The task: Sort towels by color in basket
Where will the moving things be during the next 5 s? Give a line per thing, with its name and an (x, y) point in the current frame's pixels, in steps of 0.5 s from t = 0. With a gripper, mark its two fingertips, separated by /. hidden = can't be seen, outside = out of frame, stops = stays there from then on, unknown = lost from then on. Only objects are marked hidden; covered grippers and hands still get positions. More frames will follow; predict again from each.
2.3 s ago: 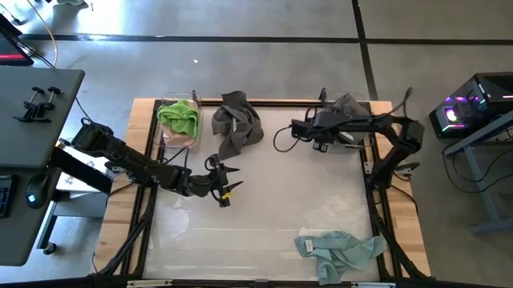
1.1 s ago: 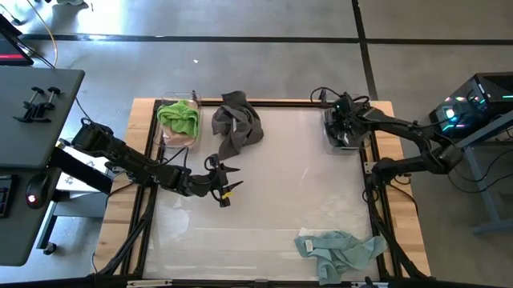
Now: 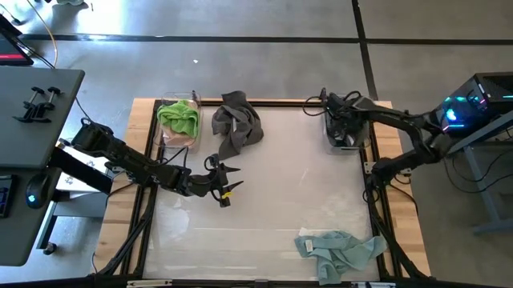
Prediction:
gray towel: (346, 122) (337, 122) (337, 121) (336, 121) (335, 121) (333, 121) (334, 121) (343, 122) stops
clear plastic basket: (346, 124) (338, 124) (337, 125) (337, 125) (336, 125) (335, 126) (335, 126) (343, 125) stops
robot's right gripper: (351, 128)/(352, 128) (340, 127)/(342, 126) (339, 114)/(347, 112) (333, 117)/(336, 116) (332, 117)/(340, 114) (320, 131)/(327, 127) (298, 132)/(305, 129) (312, 123)/(320, 119) (302, 131)/(308, 125) (317, 217)/(319, 208) (339, 260)/(343, 246)

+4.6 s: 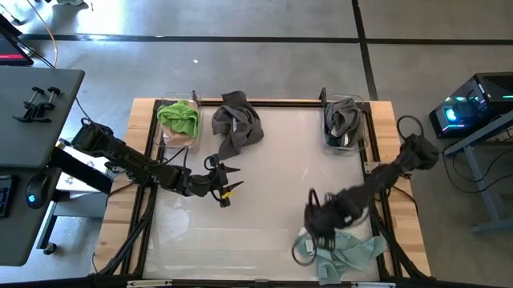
light teal towel: (338, 253) (342, 251) (320, 236) (288, 205) (271, 182) (265, 179) (262, 185) (251, 180) (208, 140) (180, 115) (179, 117)
robot's left gripper: (241, 171)/(244, 181) (241, 170)/(244, 181) (243, 173)/(245, 184) (244, 186)/(245, 197) (254, 197)/(251, 208) (264, 174)/(264, 187) (263, 179)/(264, 188) (254, 185)/(254, 190) (207, 129)/(210, 133) (173, 101)/(177, 104) (181, 109)/(188, 115)
robot's right gripper: (322, 231)/(324, 221) (342, 260)/(345, 246) (326, 234)/(327, 231) (285, 206)/(285, 204) (266, 179)/(266, 178) (259, 181)/(259, 180) (257, 190)/(257, 188) (273, 180)/(274, 174) (278, 179)/(280, 172) (276, 182)/(278, 175) (276, 185)/(278, 177)

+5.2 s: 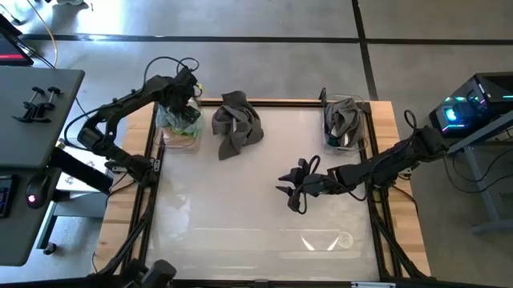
robot's left gripper: (178, 107)/(187, 115) (168, 105)/(178, 111) (180, 119)/(183, 120) (171, 108)/(179, 112) (179, 109)/(180, 110) (183, 109)/(186, 111) (175, 103)/(180, 106) (191, 115)/(192, 116) (181, 103)/(187, 107) (206, 107)/(210, 113) (219, 140)/(222, 146)
robot's right gripper: (276, 187)/(278, 179) (276, 186)/(278, 178) (276, 186)/(278, 178) (276, 186)/(278, 178) (276, 186)/(278, 178) (276, 186)/(278, 178) (276, 185)/(278, 178) (276, 185)/(278, 178) (275, 182)/(278, 175) (257, 158)/(263, 145) (245, 133)/(250, 122)

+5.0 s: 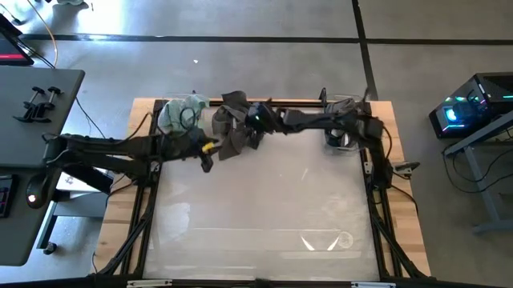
gray towel: (236, 125) (252, 118) (273, 159) (288, 176) (295, 183) (298, 182) (292, 185) (318, 141) (347, 116) (347, 125) (345, 131)
robot's left gripper: (219, 140)/(222, 146) (220, 158)/(223, 163) (219, 162)/(221, 168) (228, 165)/(229, 171) (238, 171)/(239, 178) stops
robot's right gripper: (245, 133)/(250, 122) (263, 126)/(263, 125) (287, 164)/(288, 163) (310, 196)/(313, 187) (286, 183)/(290, 172) (298, 182)/(300, 177) (291, 187)/(291, 186) (326, 134)/(327, 133) (358, 89)/(359, 88) (345, 115)/(346, 115) (345, 123)/(346, 122)

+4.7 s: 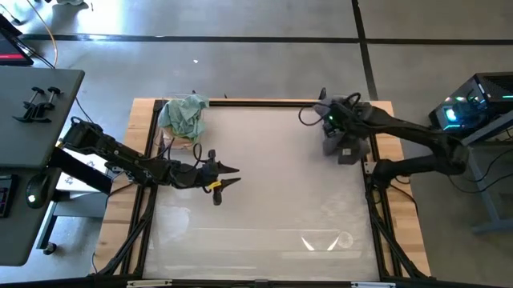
robot's right gripper: (343, 118)/(344, 118) (345, 126)/(348, 124) (347, 119)/(358, 115) (335, 112)/(338, 111) (336, 119)/(337, 119) (333, 128)/(338, 126) (332, 136)/(334, 135) (345, 125)/(345, 125) (330, 127)/(335, 126) (347, 130)/(355, 127) (357, 137)/(357, 137)

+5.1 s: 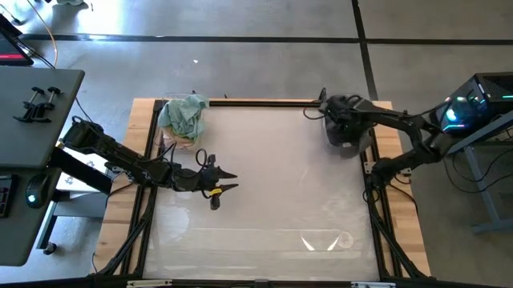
robot's left gripper: (238, 178)/(238, 184) (238, 178)/(238, 184) (238, 175)/(239, 182) (238, 175)/(239, 182) (239, 174)/(240, 180) (223, 148)/(224, 155) (196, 140)/(196, 147) (194, 146)/(194, 153) (193, 149)/(192, 155) (195, 156)/(194, 163) (196, 158)/(196, 165)
robot's right gripper: (352, 135)/(352, 135) (349, 133)/(349, 133) (353, 101)/(353, 101) (338, 118)/(338, 118) (342, 110)/(347, 109) (323, 129)/(326, 126) (323, 175)/(321, 172) (334, 191)/(332, 188) (337, 182)/(335, 179) (329, 174)/(329, 170) (324, 177)/(323, 174)

